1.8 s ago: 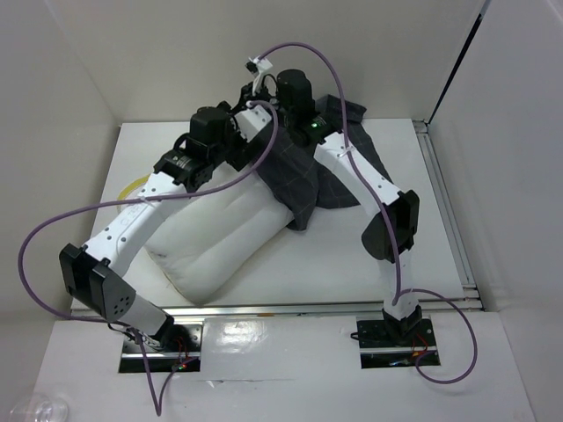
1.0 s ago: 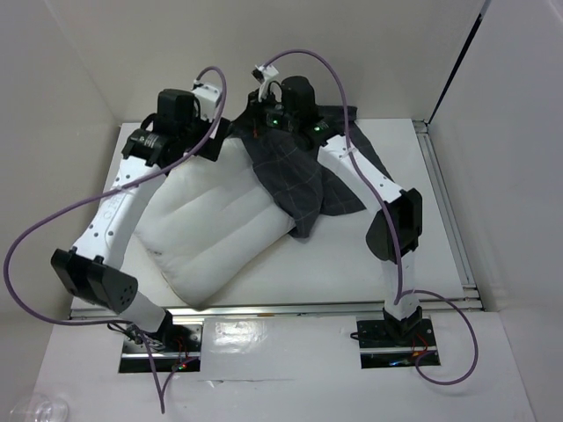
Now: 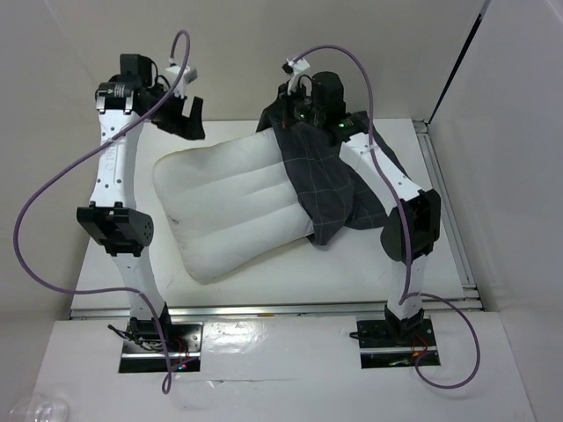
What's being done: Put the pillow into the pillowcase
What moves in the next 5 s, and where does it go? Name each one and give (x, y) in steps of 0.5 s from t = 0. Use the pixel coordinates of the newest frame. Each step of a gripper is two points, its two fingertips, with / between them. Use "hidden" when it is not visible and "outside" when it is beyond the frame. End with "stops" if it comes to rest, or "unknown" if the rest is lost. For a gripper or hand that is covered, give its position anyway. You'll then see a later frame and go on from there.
white pillow with yellow band: (250, 197) (248, 198) (253, 198) (267, 192) (267, 184) (265, 181) (264, 183) (263, 186) (266, 187) (270, 184) (267, 180)
dark grey checked pillowcase: (334, 170) (334, 169) (336, 166) (334, 155) (325, 152) (319, 155) (313, 164) (306, 175) (308, 178) (316, 171) (314, 165)
robot's left gripper: (180, 126)/(205, 136) (181, 154)/(198, 161) (190, 161)/(203, 166) (221, 173)/(222, 173) (217, 152)/(217, 152) (218, 144)/(218, 144) (218, 141)/(219, 141) (221, 134)/(221, 134) (224, 136)/(225, 136) stops
robot's right gripper: (266, 108)/(266, 108) (266, 105)/(266, 105) (264, 103)/(264, 103) (253, 102)/(253, 102) (236, 121)/(236, 121) (210, 134)/(210, 134) (201, 140)/(201, 140) (189, 151)/(189, 151) (191, 154)/(205, 136) (236, 157)/(252, 138) (271, 172)/(272, 171)

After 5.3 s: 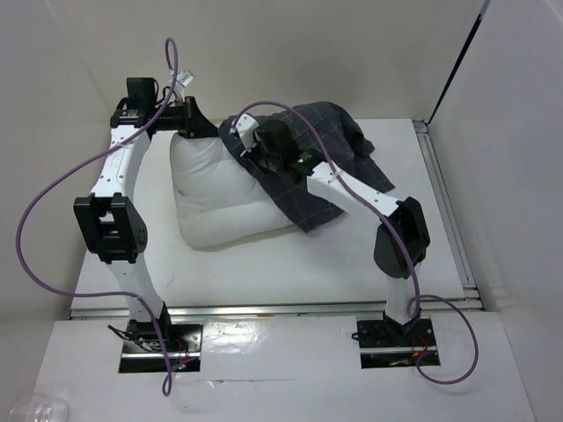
white pillow with yellow band: (263, 176) (260, 173) (258, 172) (252, 182) (249, 193) (249, 193) (249, 193) (249, 193) (246, 186) (249, 181) (268, 143)
dark grey checked pillowcase: (310, 161) (308, 156) (308, 155) (307, 162) (301, 168) (294, 170) (294, 170) (294, 170) (294, 165) (295, 164) (322, 141)
robot's left gripper: (221, 132)/(221, 132) (220, 132)/(220, 132) (222, 130)/(222, 130) (207, 134)/(222, 135) (170, 146)/(198, 144) (198, 158)/(218, 179) (224, 213)/(230, 244) (250, 235)/(258, 264) (228, 217)/(241, 242) (237, 223)/(237, 223) (247, 145)/(247, 145)
robot's right gripper: (256, 157)/(256, 157) (236, 128)/(236, 128) (215, 132)/(215, 132) (217, 139)/(217, 139) (212, 134)/(233, 116) (281, 136)/(302, 124) (302, 139)/(324, 129) (306, 154)/(328, 145) (309, 157)/(332, 148) (311, 157)/(330, 148) (304, 164)/(323, 154)

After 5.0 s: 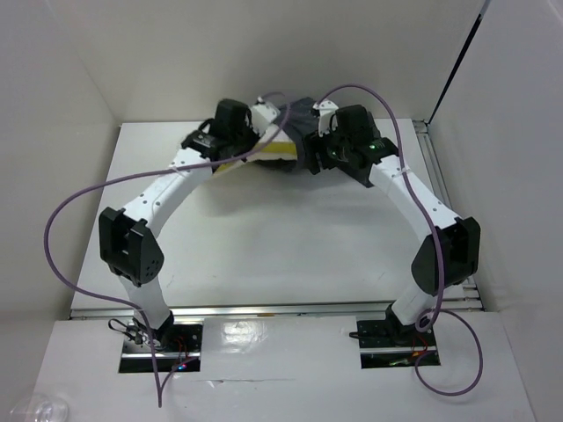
white pillow with yellow band: (268, 142) (266, 144) (266, 144) (263, 145) (264, 144) (263, 151) (267, 150) (276, 146) (278, 144) (281, 142) (291, 139)
robot's left gripper: (247, 145)/(247, 145) (250, 137)/(250, 137) (248, 140)/(248, 140) (245, 137)/(245, 137) (249, 136)/(249, 136) (229, 118)/(254, 131) (218, 129)/(241, 152) (206, 179)/(224, 201) (186, 168)/(209, 190) (204, 164)/(221, 181) (224, 154)/(224, 155)
robot's right gripper: (304, 164)/(323, 154) (300, 150)/(322, 140) (301, 138)/(301, 138) (254, 117)/(254, 117) (247, 130)/(247, 130) (252, 129)/(252, 129) (262, 117)/(262, 117) (270, 111)/(270, 111) (271, 107)/(271, 107) (271, 107)/(271, 107) (264, 114)/(264, 114)

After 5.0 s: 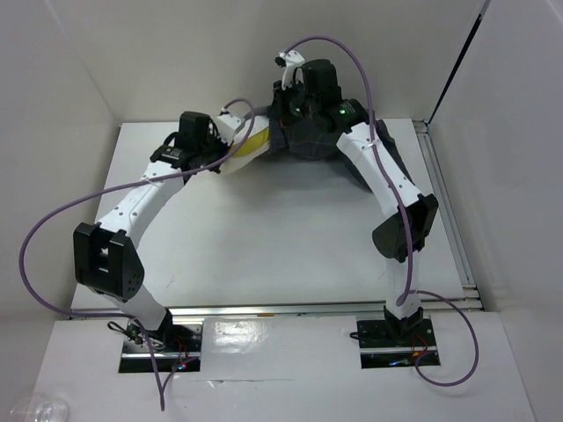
white pillow with yellow band: (291, 139) (297, 136) (301, 140) (309, 139) (308, 132) (308, 134) (347, 149) (350, 150) (347, 151) (351, 155) (359, 161)
dark grey checked pillowcase: (333, 141) (336, 139) (338, 141) (346, 141) (346, 143) (360, 134) (382, 123) (385, 122) (384, 123) (387, 119) (384, 116)
robot's left gripper: (223, 157)/(224, 157) (231, 136)/(231, 137) (238, 143)/(239, 143) (232, 140)/(249, 147) (215, 120)/(240, 126) (184, 111)/(212, 112) (221, 151)/(232, 148) (270, 171)/(281, 181) (266, 157)/(280, 169) (294, 153)/(307, 166) (303, 174)/(315, 187)
robot's right gripper: (266, 113)/(266, 113) (236, 118)/(236, 118) (234, 126)/(234, 126) (257, 114)/(257, 114) (280, 98)/(280, 98) (321, 86)/(321, 86) (379, 74)/(379, 74) (390, 74)/(390, 74) (384, 79)/(384, 79) (382, 80)/(382, 80) (380, 83)/(380, 83)

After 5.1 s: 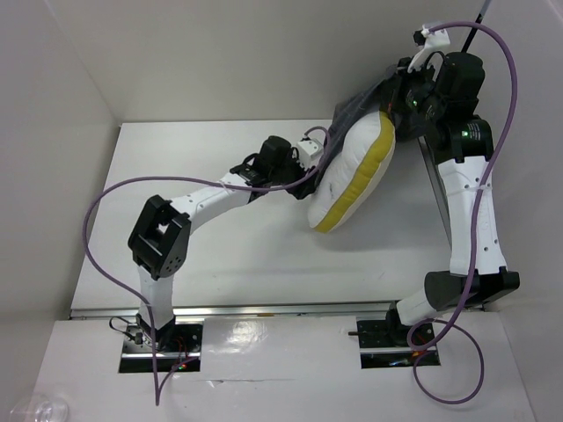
white pillow with yellow band: (361, 162) (359, 161) (356, 163) (356, 165) (344, 157) (326, 140) (309, 125) (310, 126) (311, 131) (309, 141) (309, 147)
dark grey checked pillowcase: (384, 116) (384, 116) (382, 117) (382, 117) (373, 119) (333, 122) (297, 126) (309, 124) (312, 132) (313, 163) (311, 173)
robot's left gripper: (302, 176)/(314, 189) (302, 178)/(314, 189) (300, 165)/(313, 179) (306, 170)/(318, 183) (309, 171)/(309, 171) (255, 105)/(255, 105) (242, 66)/(243, 66) (241, 83)/(241, 84) (227, 81)/(227, 81) (229, 79)/(230, 79) (245, 102)/(246, 102)
robot's right gripper: (380, 83)/(380, 83) (381, 85)/(381, 85) (378, 88)/(378, 88) (375, 89)/(375, 89) (375, 91)/(375, 91) (375, 118)/(375, 118) (389, 83)/(389, 83) (389, 85)/(389, 85) (402, 78)/(402, 78) (395, 72)/(395, 72) (371, 108)/(371, 108)

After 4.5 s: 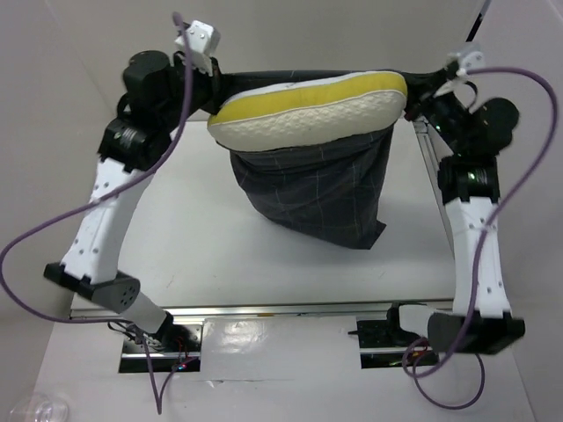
white pillow with yellow band: (309, 141) (309, 147) (308, 133) (305, 112) (300, 111) (303, 119) (309, 100) (307, 96) (306, 107) (305, 124) (298, 132)
dark grey checked pillowcase: (313, 163) (311, 173) (311, 160) (307, 130) (303, 119) (303, 139) (308, 121) (308, 108) (312, 117) (314, 136) (301, 151)
robot's left gripper: (229, 79)/(230, 79) (245, 102)/(246, 102) (242, 76)/(242, 76) (229, 52)/(229, 53) (228, 72)/(228, 73) (231, 69)/(231, 69) (230, 35)/(231, 36) (222, 31)/(223, 31) (204, 32)/(204, 33) (196, 55)/(197, 55) (227, 46)/(228, 46)
robot's right gripper: (395, 72)/(395, 72) (371, 108)/(371, 108) (374, 78)/(374, 78) (383, 44)/(383, 44) (374, 68)/(374, 68) (380, 56)/(380, 56) (388, 30)/(388, 30) (394, 35)/(394, 35) (414, 27)/(414, 27) (412, 52)/(412, 52) (374, 52)/(374, 52)

